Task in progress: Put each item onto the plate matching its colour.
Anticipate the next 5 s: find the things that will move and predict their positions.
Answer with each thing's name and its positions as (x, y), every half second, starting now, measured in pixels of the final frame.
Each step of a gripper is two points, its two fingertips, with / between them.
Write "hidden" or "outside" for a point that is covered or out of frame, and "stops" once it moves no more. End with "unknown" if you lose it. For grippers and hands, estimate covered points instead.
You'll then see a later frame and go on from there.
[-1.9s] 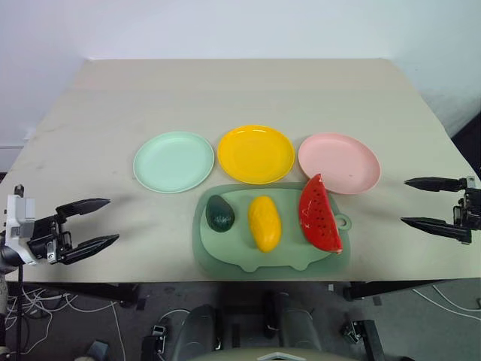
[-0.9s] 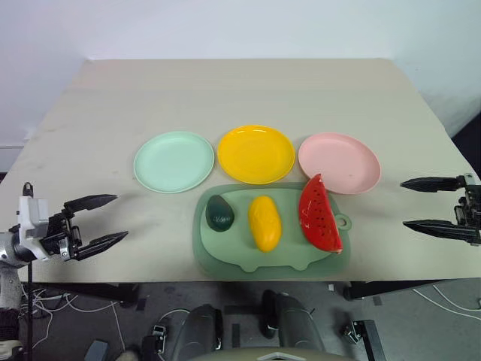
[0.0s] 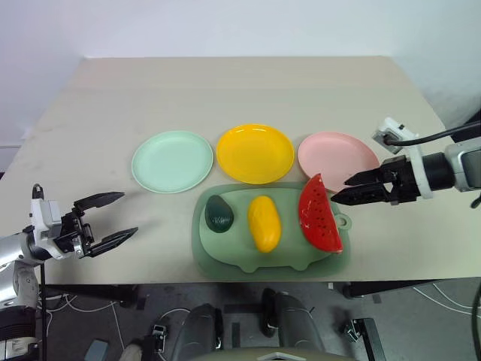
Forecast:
red watermelon slice: (319, 215) (321, 222) (326, 202) (331, 183) (343, 155) stops
yellow mango: (264, 223) (264, 223) (264, 223) (264, 223) (264, 223) (264, 223) (264, 223) (264, 223) (262, 224) (263, 224) (262, 201)
right gripper: (343, 183)/(330, 199) (313, 214)/(298, 223) (315, 199)/(303, 203) (316, 184)/(307, 183) (331, 155)/(324, 155) (370, 128)/(354, 134) (365, 127)/(345, 140) (297, 184)/(280, 201) (269, 211)/(252, 225) (261, 221)/(247, 231) (258, 200)/(247, 207)

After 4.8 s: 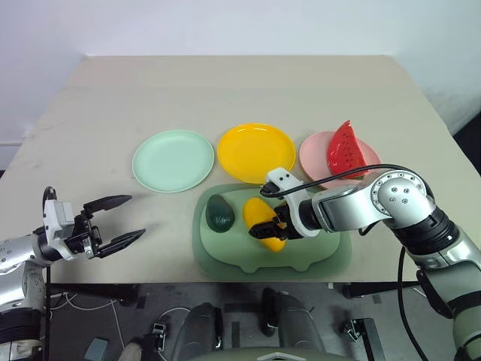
yellow mango: (265, 224) (259, 166) (258, 146) (259, 149) stops
dark green avocado: (219, 214) (219, 214) (222, 214) (222, 214) (220, 214) (224, 214) (224, 214) (224, 214) (224, 212) (227, 211) (230, 184)
left gripper: (132, 197)/(146, 229) (136, 195)/(149, 228) (140, 194)/(153, 227) (147, 188)/(158, 223) (162, 178)/(171, 213) (195, 168)/(213, 190) (212, 184)/(225, 193) (228, 199)/(237, 196) (229, 205)/(240, 206) (231, 209)/(241, 212) (235, 184)/(241, 187)
right gripper: (260, 223)/(249, 232) (254, 167)/(244, 170) (266, 137)/(253, 140) (316, 143)/(303, 157) (385, 174)/(378, 206) (381, 183)/(372, 214) (375, 183)/(365, 212) (369, 183)/(357, 210) (367, 181)/(354, 207) (365, 180)/(352, 205) (364, 179)/(349, 204)

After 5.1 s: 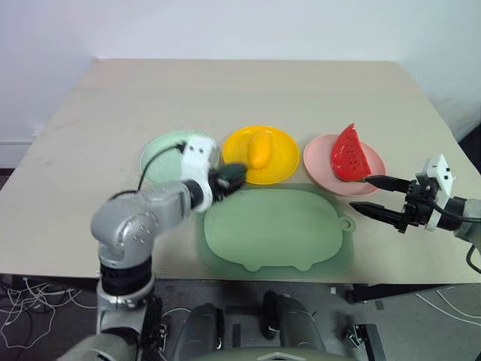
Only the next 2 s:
dark green avocado: (230, 177) (185, 150) (184, 157) (180, 160) (179, 160)
left gripper: (235, 178)/(241, 180) (191, 152)/(200, 153) (189, 157)/(198, 158) (148, 150)/(169, 159) (99, 174)/(125, 194)
right gripper: (364, 179)/(349, 204) (354, 174)/(341, 202) (355, 171)/(343, 202) (352, 166)/(341, 197) (364, 175)/(354, 206)

